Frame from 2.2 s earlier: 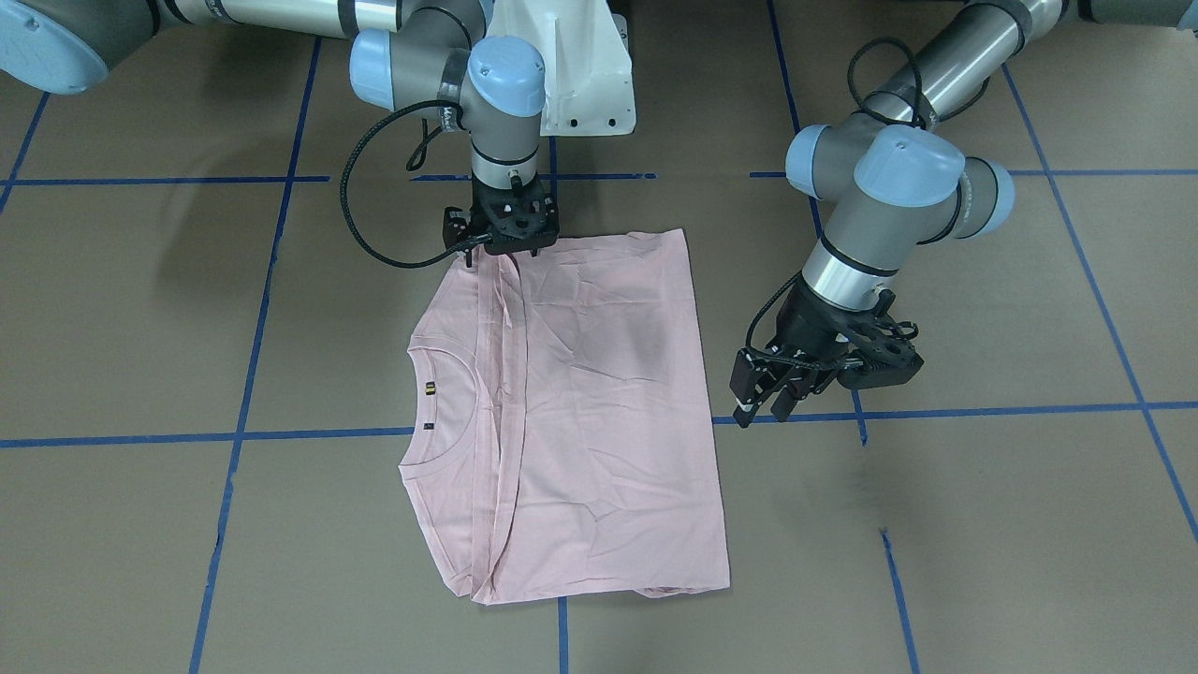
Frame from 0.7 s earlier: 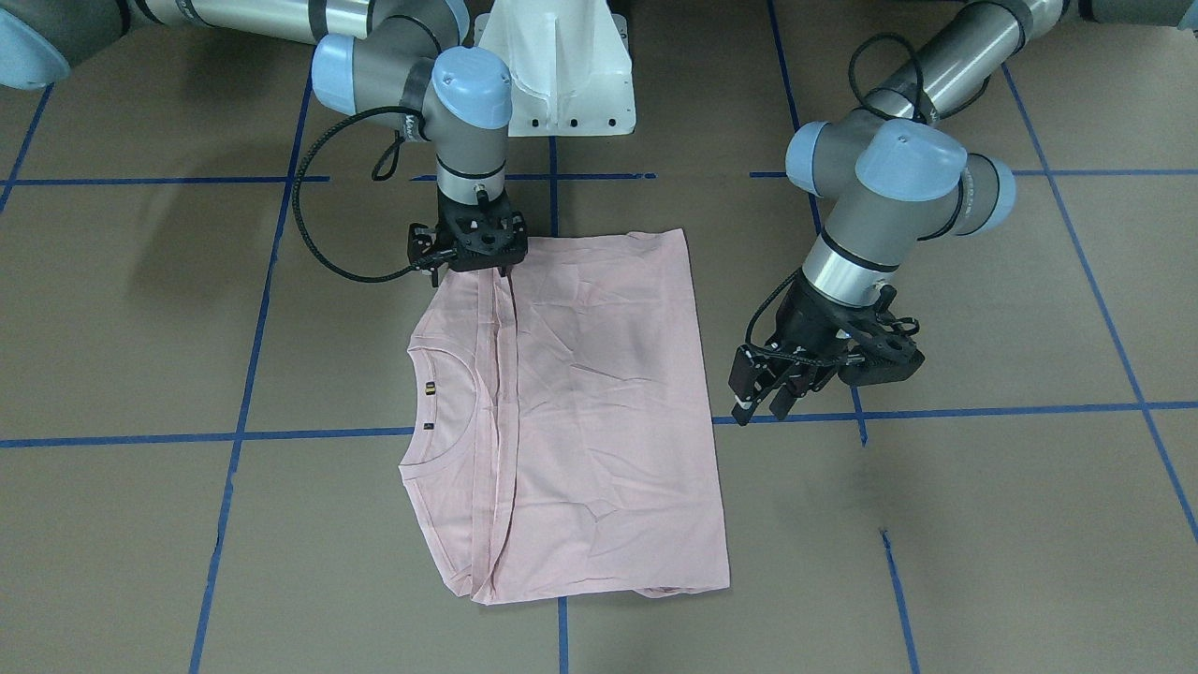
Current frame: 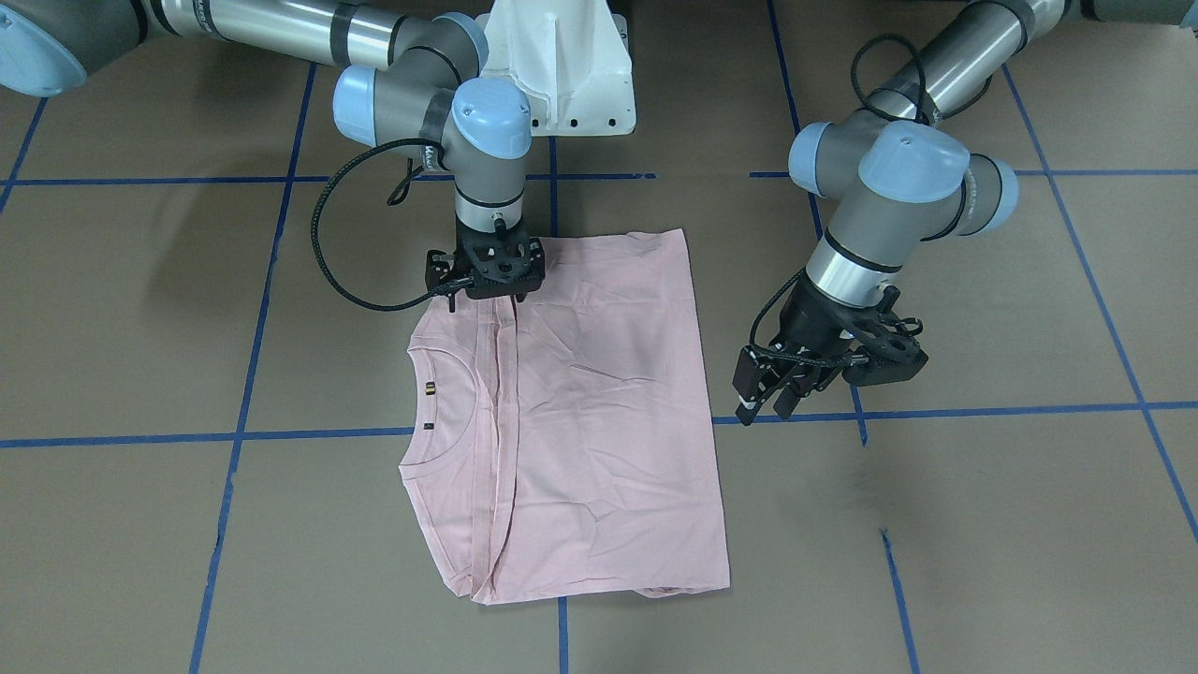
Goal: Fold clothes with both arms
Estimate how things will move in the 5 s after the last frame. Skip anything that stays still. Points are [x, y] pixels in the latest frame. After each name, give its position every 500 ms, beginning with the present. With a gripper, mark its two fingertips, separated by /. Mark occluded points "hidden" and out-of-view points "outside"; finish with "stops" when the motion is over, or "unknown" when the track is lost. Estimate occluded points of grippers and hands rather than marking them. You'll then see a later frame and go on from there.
robot's left gripper: [778, 418]/[742, 423] [776, 417]/[740, 422] [774, 415]/[738, 419] [771, 396]/[736, 399] [772, 391]/[736, 394] [771, 390]/[736, 393] [770, 389]/[735, 392] stops
robot's right gripper: [517, 300]/[455, 310] [476, 309]/[412, 318] [432, 306]/[366, 315] [483, 296]/[416, 295] [500, 267]/[460, 251] [490, 261]/[459, 245] [489, 264]/[460, 249] [488, 266]/[462, 252] [478, 261]/[474, 259] [478, 259]/[476, 258] [497, 271]/[460, 253]

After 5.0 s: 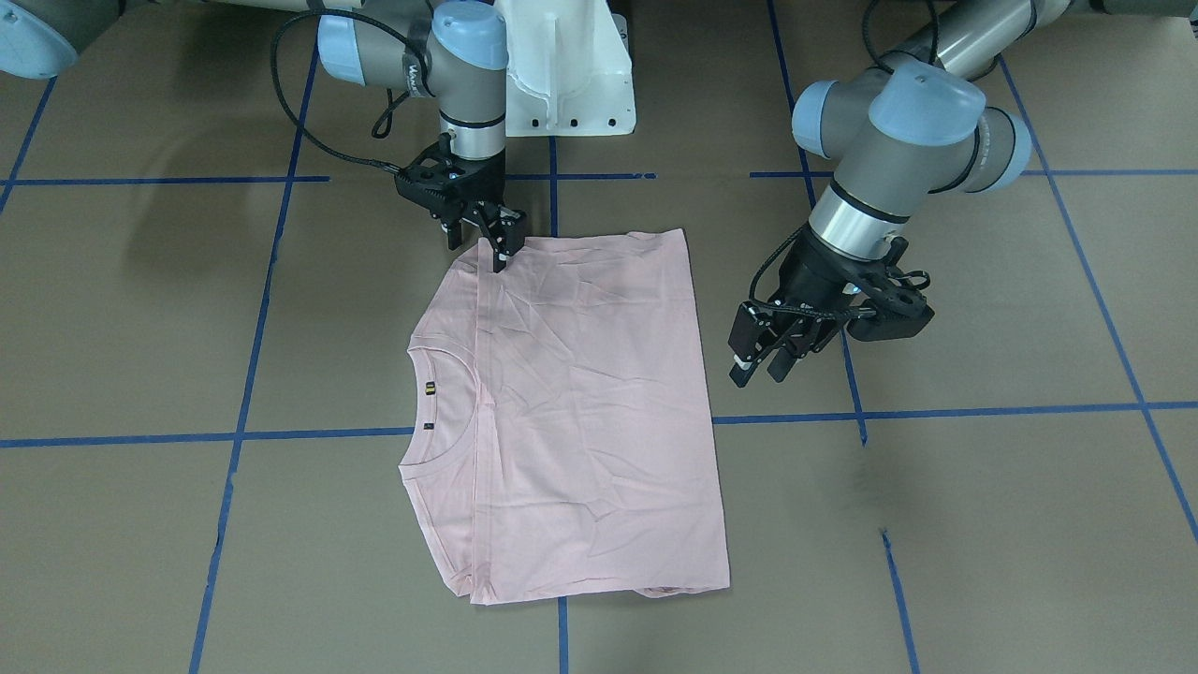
robot's left gripper: [772, 380]/[736, 385] [775, 380]/[739, 385] [775, 378]/[739, 383] [774, 378]/[739, 382] [774, 378]/[739, 382] [773, 376]/[738, 381] [774, 376]/[739, 380] [774, 376]/[740, 380] [774, 375]/[740, 380] [775, 375]/[740, 380] [746, 352]/[714, 360]
robot's right gripper: [497, 271]/[461, 253] [497, 273]/[457, 253] [492, 274]/[460, 257] [489, 275]/[460, 259] [475, 268]/[474, 267] [477, 261]/[477, 261] [496, 265]/[463, 248] [494, 268]/[460, 249] [487, 269]/[468, 258] [482, 260]/[480, 259] [482, 250]/[482, 249]

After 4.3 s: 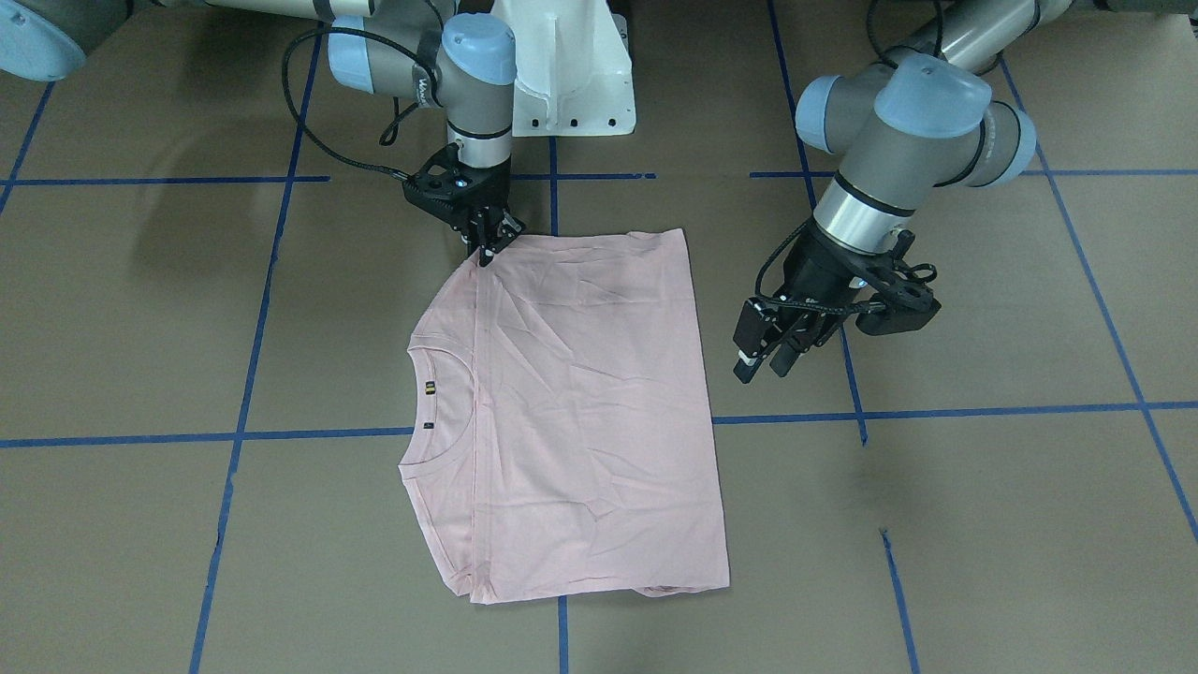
pink T-shirt: [571, 423] [569, 420] [567, 416] [565, 414] [564, 410] [558, 383] [551, 356] [545, 335] [543, 334] [543, 359] [543, 376]
robot's left gripper: [775, 375]/[740, 380] [772, 374]/[739, 380] [693, 285]/[662, 295] [683, 235]/[655, 247] [681, 224]/[653, 237] [673, 228]/[665, 231] [658, 211]/[658, 212] [655, 129]/[655, 129] [650, 213]/[649, 213] [662, 308]/[661, 308] [683, 406]/[680, 407]
robot's right gripper: [487, 265]/[476, 259] [481, 255]/[481, 254] [481, 245]/[480, 245] [477, 245]/[477, 244] [478, 244]/[477, 244] [478, 244]/[477, 244] [475, 239]/[474, 239] [449, 161]/[449, 160] [460, 245]/[459, 245] [460, 328]/[460, 328] [472, 414]/[471, 414]

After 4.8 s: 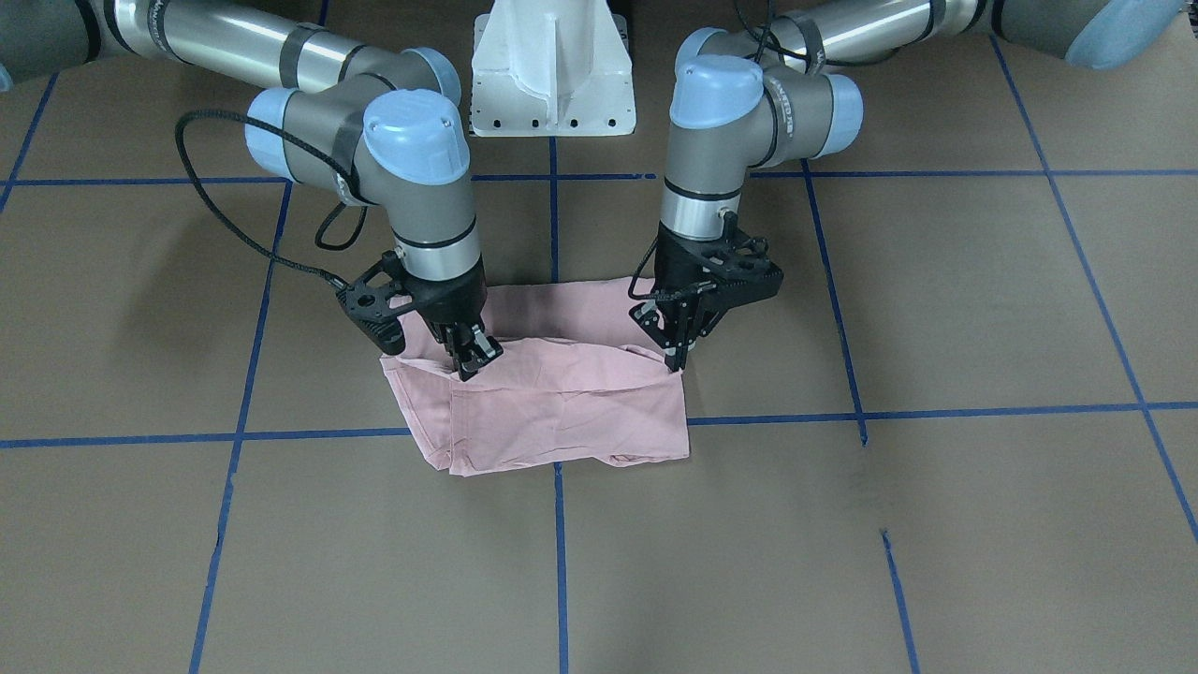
robot's left gripper: [673, 368]/[672, 368] [725, 472]/[693, 479] [698, 445]/[661, 451] [590, 359]/[590, 359] [550, 370]/[550, 370] [574, 478]/[574, 478] [621, 515]/[621, 515] [600, 410]/[600, 410] [599, 398]/[599, 398] [644, 478]/[643, 478] [796, 509]/[795, 509]
robot's right gripper: [469, 376]/[468, 375] [457, 507]/[431, 484] [426, 502]/[372, 464] [415, 479]/[361, 444] [401, 466]/[348, 433] [397, 458]/[345, 426] [398, 449]/[345, 418] [401, 445]/[348, 414] [404, 440]/[351, 410] [404, 437]/[350, 407] [338, 451]/[284, 422]

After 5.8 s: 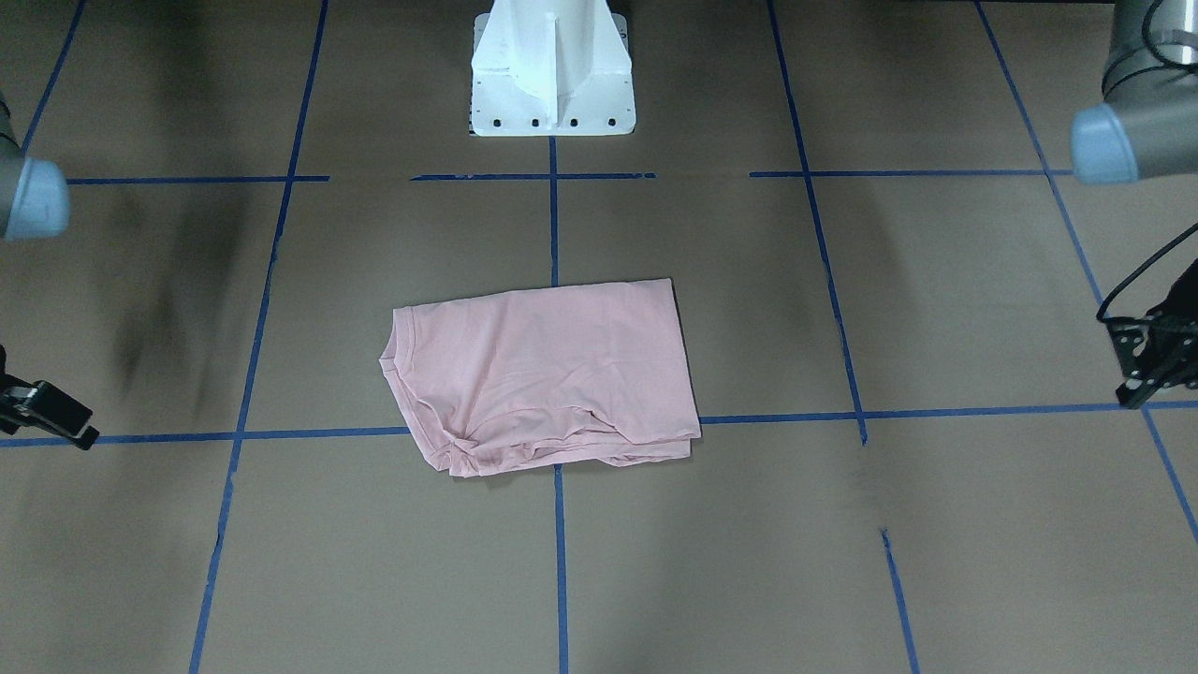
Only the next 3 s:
robot's left gripper: [1127, 406]/[1126, 406] outside outside outside outside outside outside
robot's right gripper: [91, 446]/[22, 432] [4, 401]/outside outside outside outside outside outside

